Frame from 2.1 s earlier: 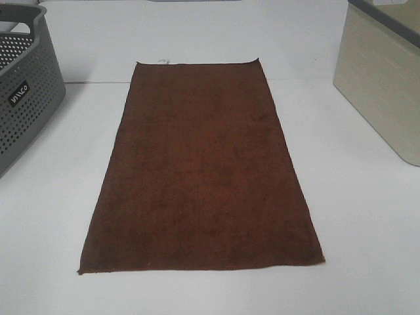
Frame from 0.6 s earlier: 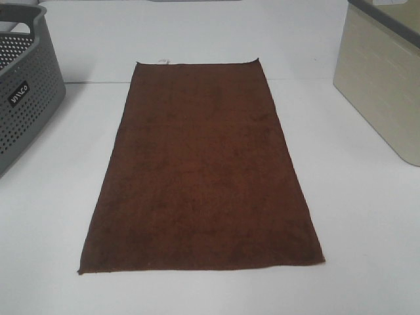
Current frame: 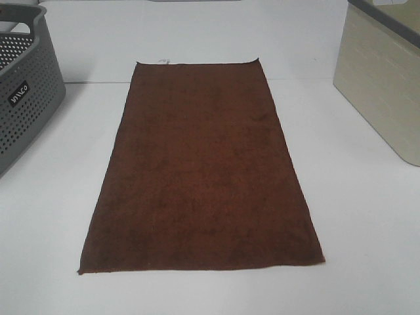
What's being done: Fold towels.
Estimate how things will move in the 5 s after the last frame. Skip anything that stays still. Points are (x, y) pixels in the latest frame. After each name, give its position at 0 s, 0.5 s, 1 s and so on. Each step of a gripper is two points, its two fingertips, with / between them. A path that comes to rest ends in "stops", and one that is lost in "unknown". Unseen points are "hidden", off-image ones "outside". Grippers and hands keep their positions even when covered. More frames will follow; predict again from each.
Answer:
brown towel: (201, 176) (201, 176) (201, 176) (201, 176) (201, 176) (201, 176) (201, 176) (201, 176) (201, 176) (201, 178) (200, 191)
left gripper: outside outside outside outside outside outside (73, 228)/(41, 244) (96, 236)/(70, 252) (111, 230)/(94, 243) (105, 243)/(102, 247) (93, 265)/(90, 269)
right gripper: outside outside outside outside outside (385, 198)/(413, 221) (330, 206)/(387, 228) (301, 216)/(347, 237) (283, 227)/(311, 242) (295, 238)/(298, 242) (304, 259)/(307, 264)

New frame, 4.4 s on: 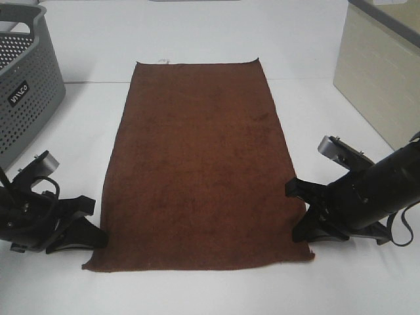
brown towel: (201, 176) (200, 189) (199, 202) (199, 212) (196, 183) (194, 153) (193, 126) (195, 114) (199, 117) (199, 119) (199, 122)
left gripper: (107, 239)/(104, 242) (95, 260)/(92, 264) (83, 282)/(80, 286) (73, 297)/(70, 302) (89, 220)/(86, 224) (105, 142)/(101, 146) (118, 74)/(115, 77) (122, 70)/(119, 73) (129, 78)/(122, 82) (131, 79)/(113, 87) (133, 81)/(105, 91)
right gripper: (293, 234)/(297, 238) (302, 255)/(306, 259) (311, 276)/(315, 281) (318, 290)/(322, 295) (299, 214)/(302, 218) (280, 137)/(283, 141) (264, 69)/(266, 72) (263, 62)/(265, 64) (263, 66)/(268, 68) (261, 73)/(277, 78) (258, 79)/(286, 88)

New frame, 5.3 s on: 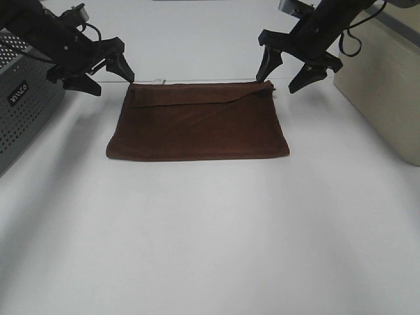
brown towel: (199, 123) (199, 123) (199, 123) (199, 123) (199, 123) (199, 123) (197, 127) (194, 143) (191, 144) (190, 128) (189, 125)
left gripper: (133, 81)/(100, 93) (119, 116)/(83, 128) (127, 129)/(90, 140) (133, 134)/(99, 144) (131, 137)/(107, 143) (127, 142)/(117, 145) (119, 141)/(115, 142) (105, 161)/(101, 162) (100, 155)/(96, 157) (106, 119)/(103, 120) (114, 111)/(110, 113)
right gripper: (258, 81)/(291, 91) (268, 104)/(301, 116) (267, 119)/(301, 131) (260, 132)/(293, 143) (264, 137)/(283, 140) (267, 139)/(275, 140) (273, 143)/(277, 143) (280, 162)/(284, 162) (281, 151)/(285, 151) (273, 115)/(277, 115) (266, 111)/(270, 112)

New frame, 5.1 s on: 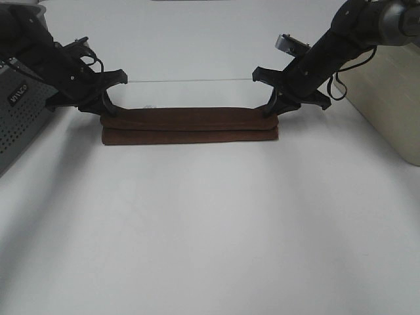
brown towel: (190, 125) (189, 125) (189, 125) (189, 125) (189, 125) (187, 125) (163, 118) (183, 119) (194, 122) stops
left gripper: (115, 113)/(112, 115) (130, 107)/(96, 121) (139, 107)/(102, 120) (138, 111)/(105, 122) (135, 115)/(108, 123) (126, 118)/(120, 121) (112, 82)/(108, 84) (169, 80)/(164, 81) (218, 70)/(201, 82) (207, 48)/(183, 66) (164, 24)/(140, 40)
right gripper: (264, 114)/(268, 115) (252, 107)/(281, 119) (253, 98)/(287, 110) (254, 94)/(289, 106) (254, 94)/(289, 106) (254, 94)/(289, 106) (254, 95)/(290, 107) (261, 90)/(299, 101) (263, 89)/(301, 99) (228, 82)/(263, 98) (171, 71)/(198, 96)

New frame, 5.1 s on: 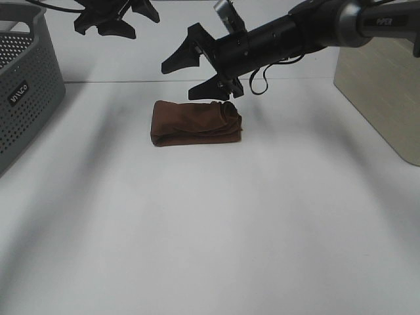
left gripper: (158, 20)/(135, 36) (157, 28)/(133, 42) (145, 54)/(117, 64) outside outside outside outside outside outside outside outside
right gripper: (163, 70)/(190, 96) (191, 86)/(215, 111) (222, 78)/(251, 96) (280, 28)/(315, 41) (351, 0)/(379, 2) outside outside outside outside outside outside

